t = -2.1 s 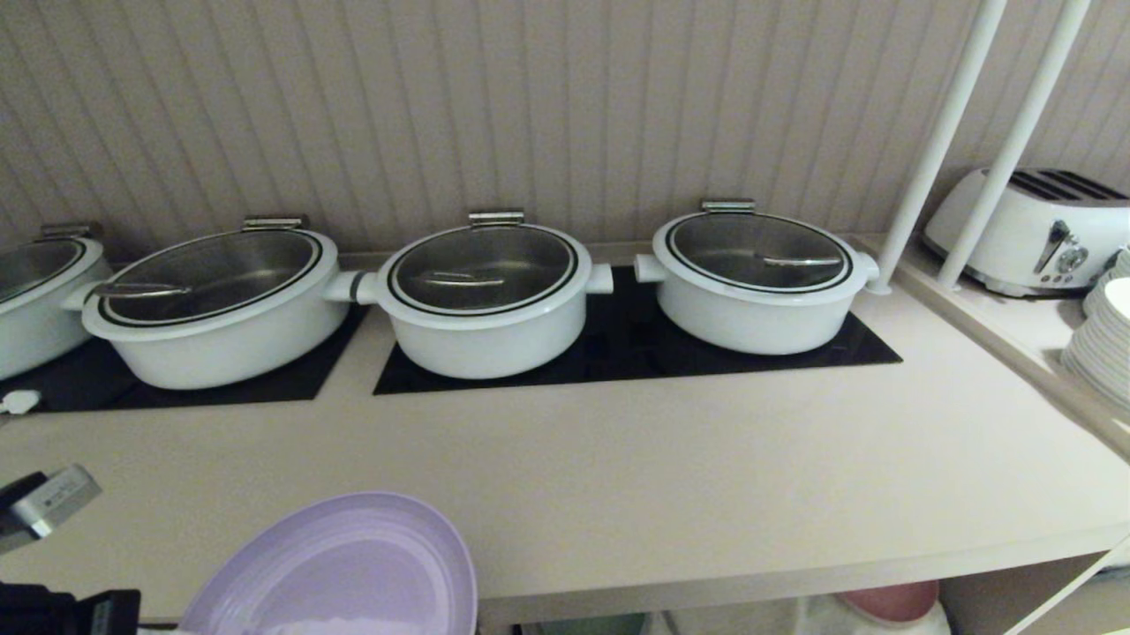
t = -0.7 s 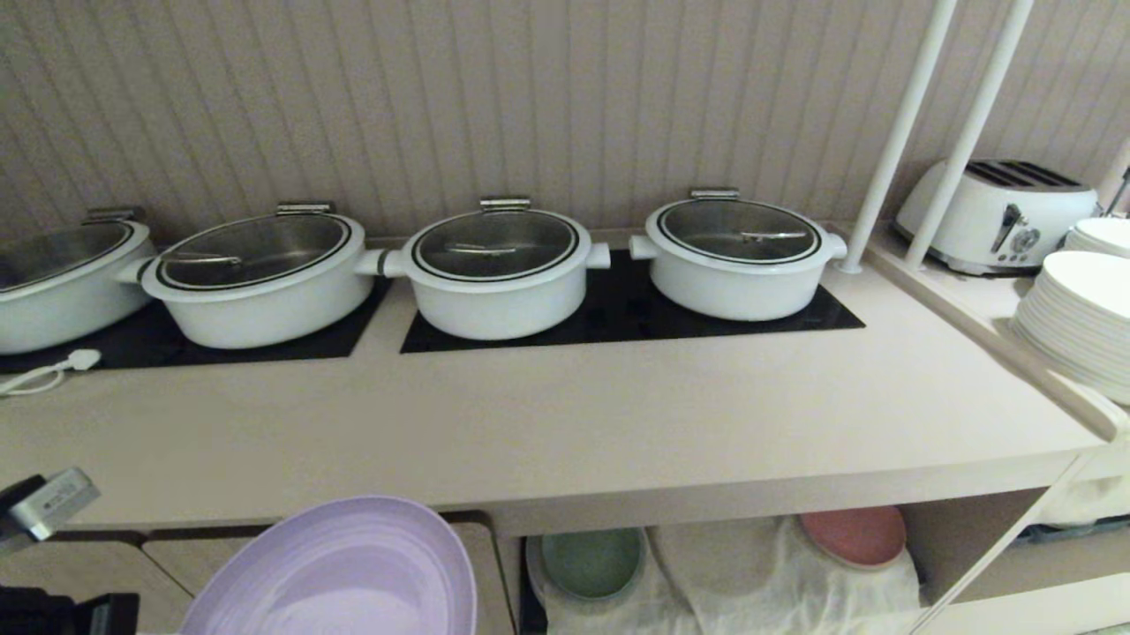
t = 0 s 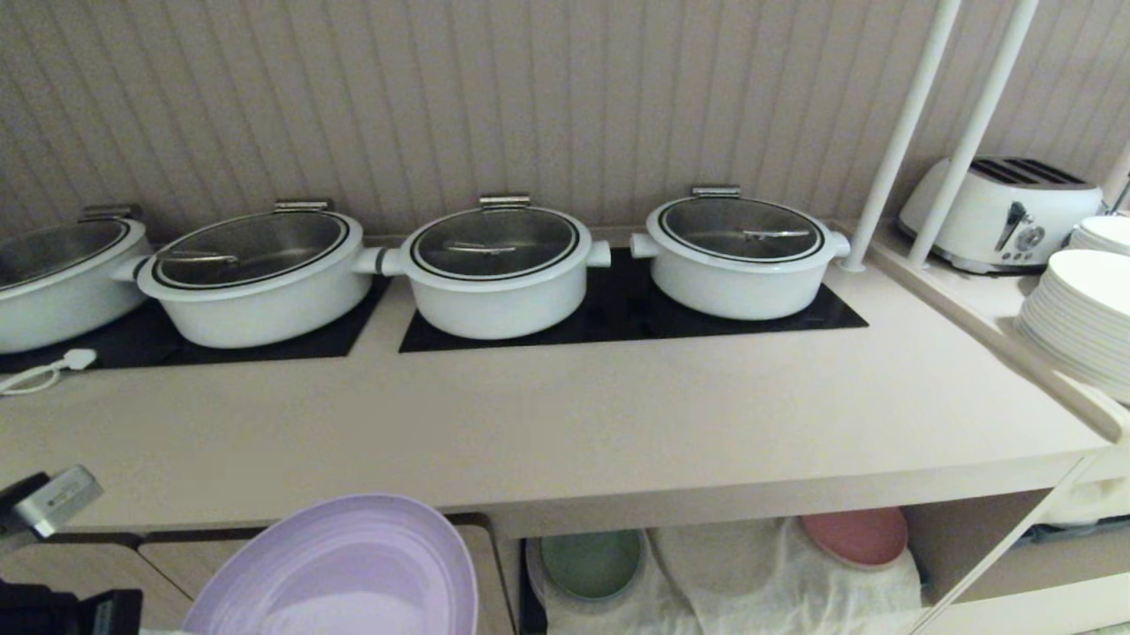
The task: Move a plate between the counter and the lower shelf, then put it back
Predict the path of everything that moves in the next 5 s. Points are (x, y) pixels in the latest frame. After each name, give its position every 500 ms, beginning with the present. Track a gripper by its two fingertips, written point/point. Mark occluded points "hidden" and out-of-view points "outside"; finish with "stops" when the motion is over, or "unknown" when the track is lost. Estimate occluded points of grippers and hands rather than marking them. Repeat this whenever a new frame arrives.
purple plate: (330, 598) (330, 598) (324, 609) (324, 617) (328, 623) stops

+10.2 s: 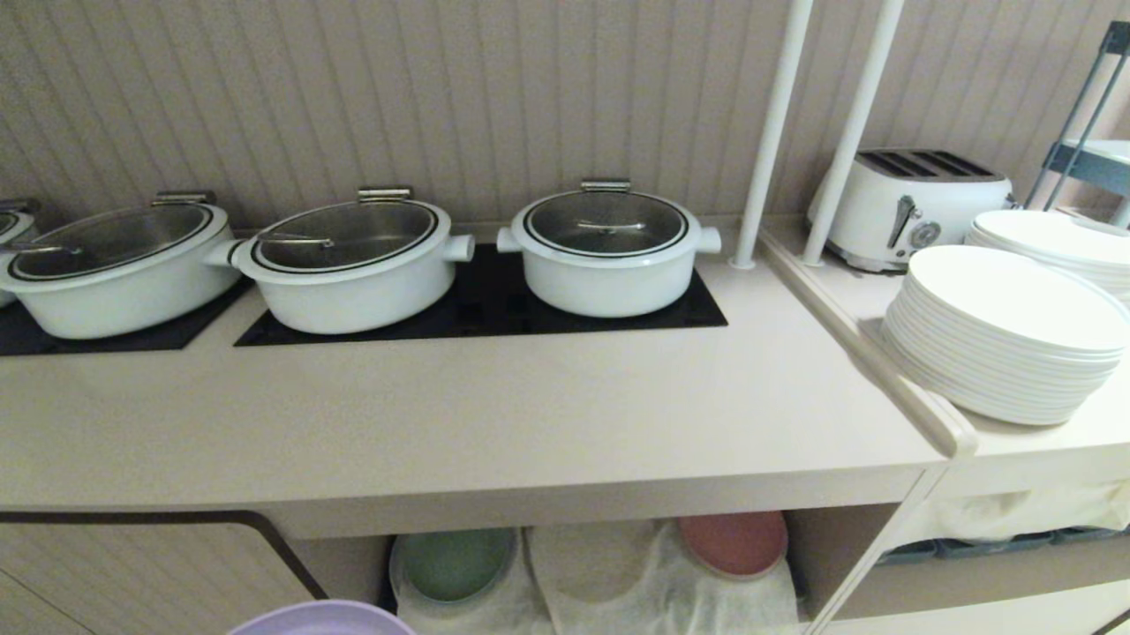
purple plate: (320, 633) (320, 633) (320, 633) (322, 633) (323, 633) (325, 633) (325, 633) (327, 633) (337, 632) (358, 629) (378, 626)

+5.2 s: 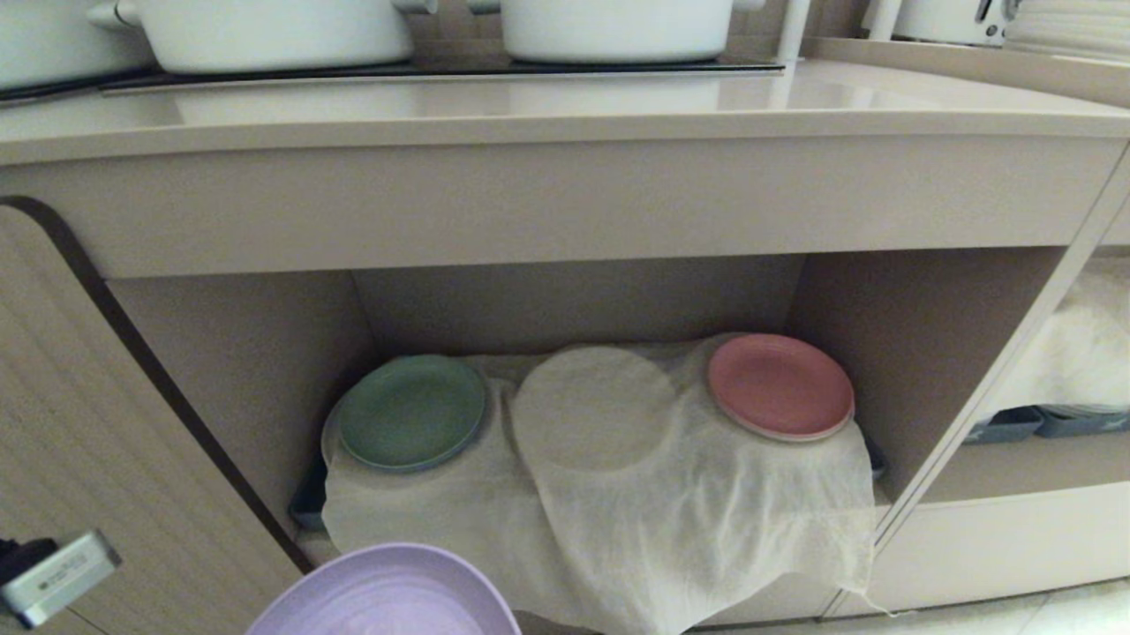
purple plate: (387, 624) (417, 619) (439, 610) (459, 595) (487, 575) (531, 548) (562, 536) (569, 539) (579, 528) (588, 489) (591, 459)
robot's left gripper: outside outside outside outside (365, 588)/(371, 587) (422, 551)/(426, 550) (466, 535)/(471, 534) (463, 560)/(468, 559) (482, 542)/(487, 540) (504, 512)/(508, 509) (516, 488)/(520, 485)

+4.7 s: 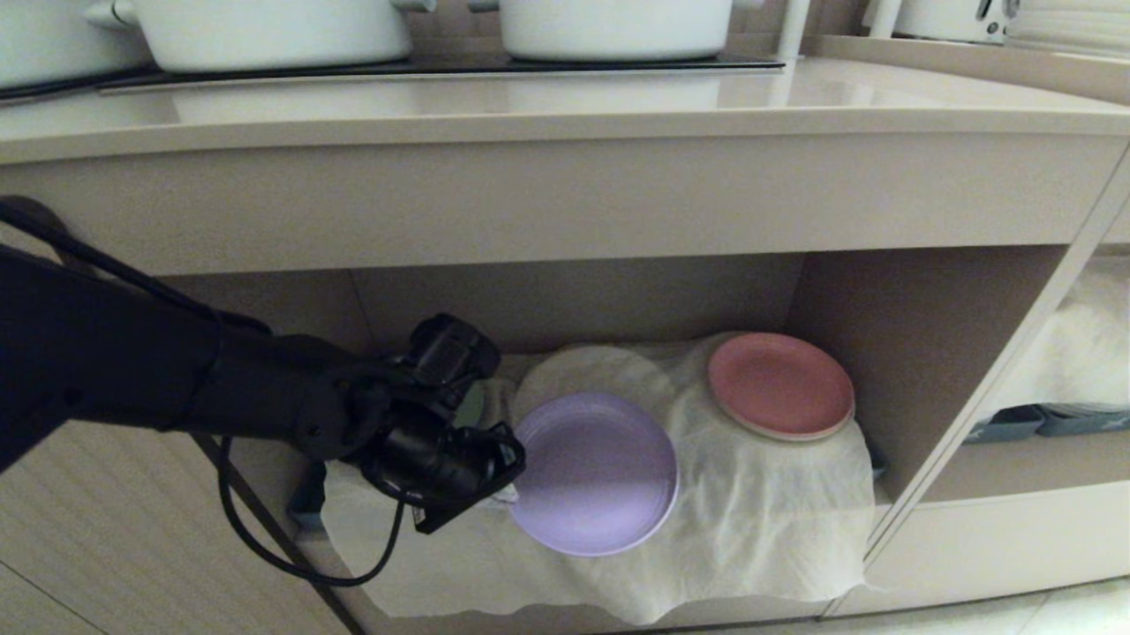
purple plate: (590, 474) (591, 452) (593, 429) (594, 421) (599, 413) stops
robot's left gripper: (510, 501)/(514, 498) (520, 482)/(524, 479) (532, 466)/(536, 463) (539, 460)/(542, 456) (546, 452)/(549, 449) (543, 449)/(546, 446) (545, 447)/(548, 444) (547, 445)/(549, 442) (534, 457)/(557, 432) (517, 476)/(560, 432) (512, 479)/(562, 426)

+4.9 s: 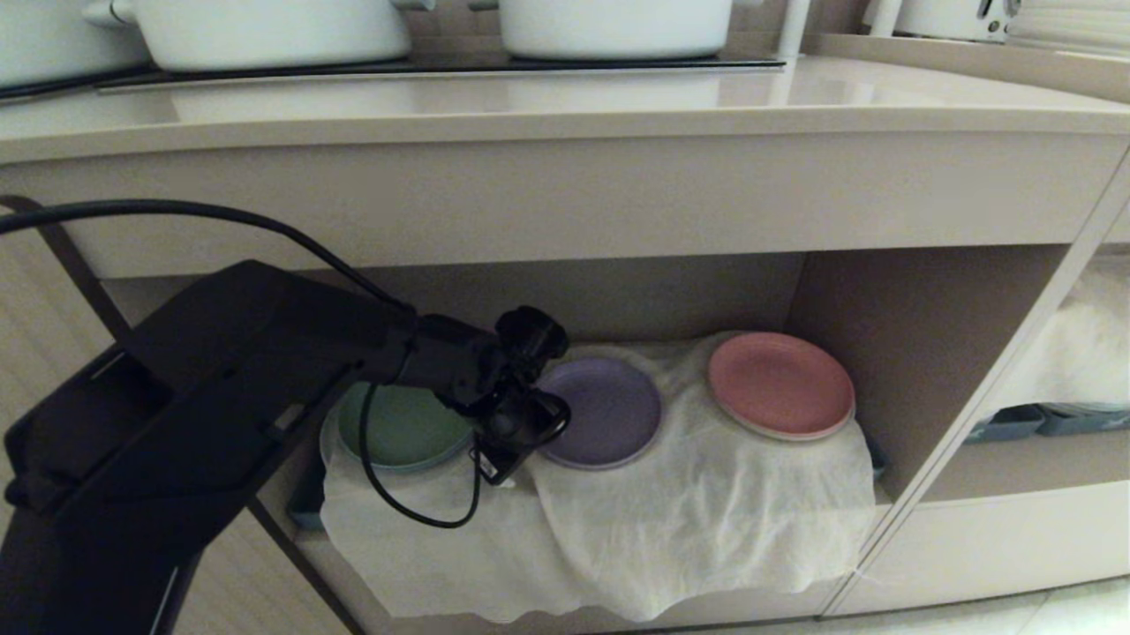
robot's left gripper: (512, 481)/(561, 429) (512, 474)/(563, 419) (508, 475)/(562, 417) (496, 488)/(555, 428) (481, 505)/(545, 443) (463, 535)/(535, 469) (428, 567)/(511, 495) (381, 612)/(478, 530) outside/(435, 574) outside outside

